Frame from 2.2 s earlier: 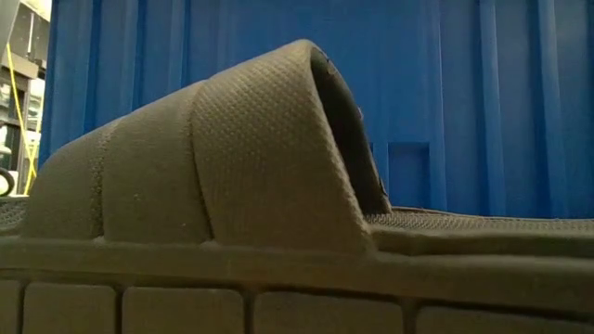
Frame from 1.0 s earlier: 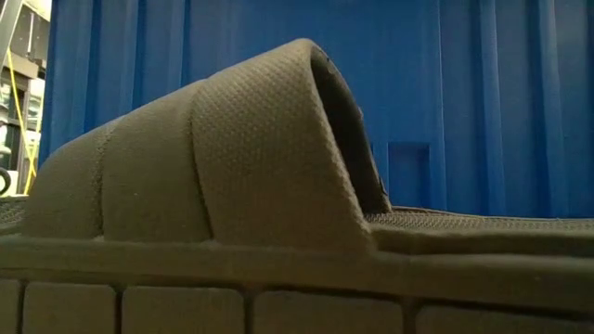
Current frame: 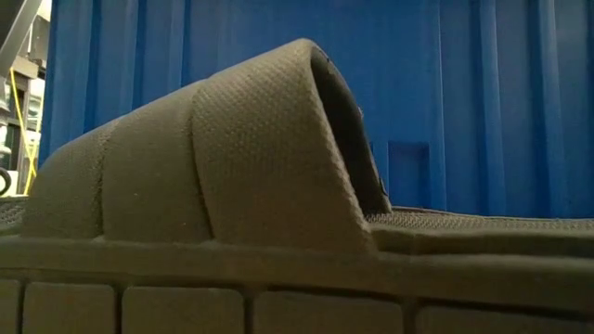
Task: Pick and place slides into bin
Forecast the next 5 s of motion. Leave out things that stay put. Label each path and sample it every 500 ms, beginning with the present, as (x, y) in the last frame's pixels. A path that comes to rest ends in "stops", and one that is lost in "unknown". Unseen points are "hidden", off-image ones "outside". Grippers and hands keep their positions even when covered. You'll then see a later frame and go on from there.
blue plastic bin: (338, 117) (338, 117) (344, 117) (358, 117) (363, 117) (365, 117) (366, 117) (371, 117) stops

